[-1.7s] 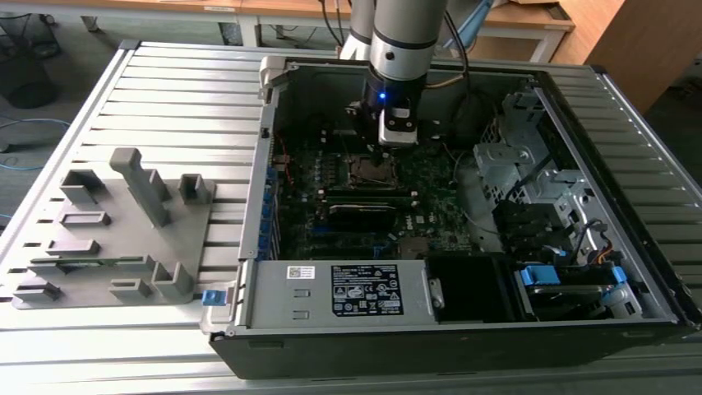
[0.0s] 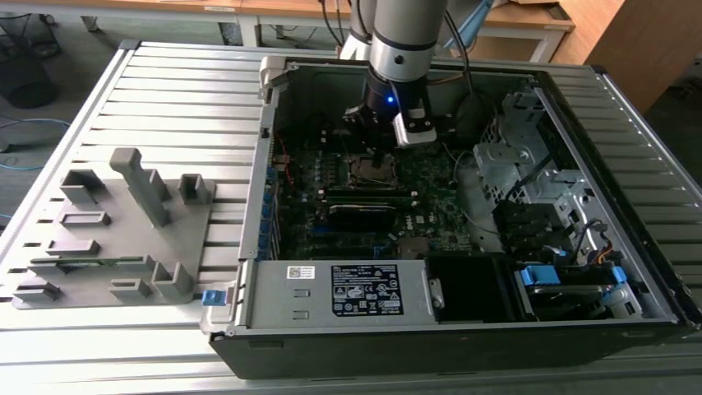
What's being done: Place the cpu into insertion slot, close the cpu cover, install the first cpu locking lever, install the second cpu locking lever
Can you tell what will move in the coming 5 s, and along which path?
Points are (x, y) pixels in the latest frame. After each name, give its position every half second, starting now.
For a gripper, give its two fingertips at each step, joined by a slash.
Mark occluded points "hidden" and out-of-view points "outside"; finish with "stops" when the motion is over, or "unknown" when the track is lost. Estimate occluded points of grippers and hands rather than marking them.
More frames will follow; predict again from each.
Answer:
gripper: (377, 175)/(377, 174) (377, 175)/(377, 175) (378, 175)/(377, 175) (377, 176)/(377, 176) (378, 176)/(377, 176) (374, 176)/(374, 176) (368, 177)/(367, 177) (363, 177)/(363, 177) (358, 178)/(358, 178) stops

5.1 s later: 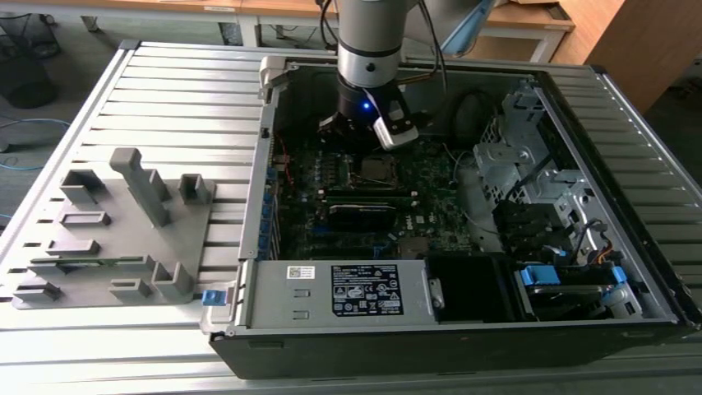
gripper: (357, 178)/(357, 179) (357, 179)/(356, 179) (356, 179)/(356, 179) (356, 180)/(355, 180) (355, 181)/(355, 181) (355, 180)/(355, 180) (356, 177)/(355, 177) (356, 173)/(356, 173) (357, 172)/(356, 172) (365, 172)/(364, 172) (373, 172)/(373, 172)

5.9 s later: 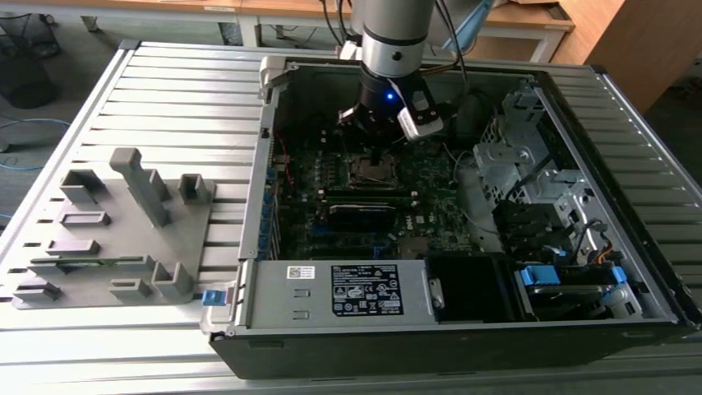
gripper: (374, 172)/(374, 172) (374, 172)/(374, 172) (375, 170)/(374, 170) (375, 166)/(375, 166) (376, 164)/(375, 164) (375, 164)/(374, 164) (368, 165)/(368, 165) (361, 166)/(360, 166) stops

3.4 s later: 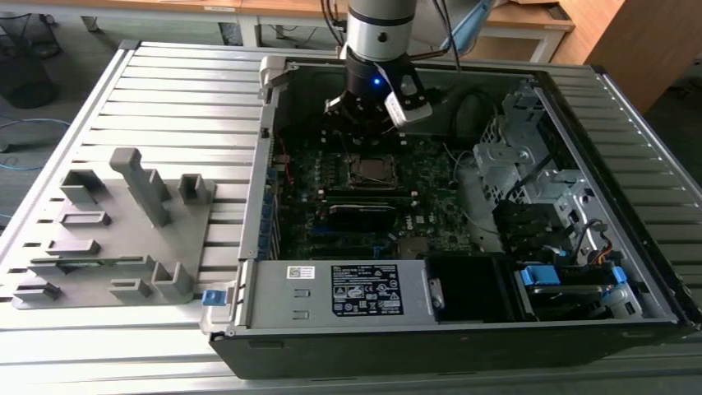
gripper: (362, 166)/(362, 166) (357, 167)/(357, 167) (357, 167)/(356, 167) (357, 163)/(357, 163) (357, 163)/(357, 163) (348, 164)/(348, 164) (338, 165)/(338, 165) (338, 160)/(338, 160) (337, 158)/(337, 158) stops

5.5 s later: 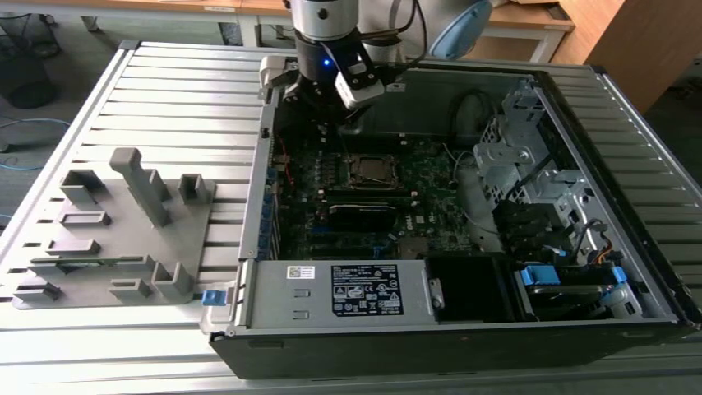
gripper: (335, 155)/(334, 155) (333, 155)/(333, 155) (327, 155)/(327, 155) (327, 152)/(327, 152) (327, 149)/(327, 149) (327, 148)/(326, 148) (326, 144)/(326, 144) (327, 143)/(326, 143) (331, 144)/(331, 144) (337, 143)/(337, 143) (345, 143)/(345, 143)

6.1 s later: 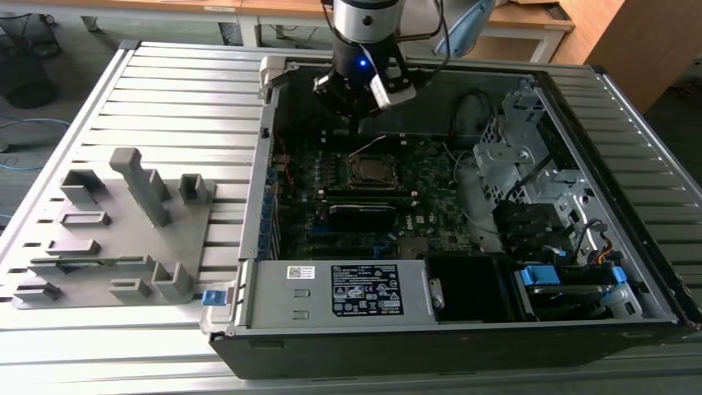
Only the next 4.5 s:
gripper: (353, 143)/(353, 143) (354, 144)/(353, 144) (354, 144)/(354, 144) (357, 146)/(357, 146) (364, 146)/(363, 146) stops

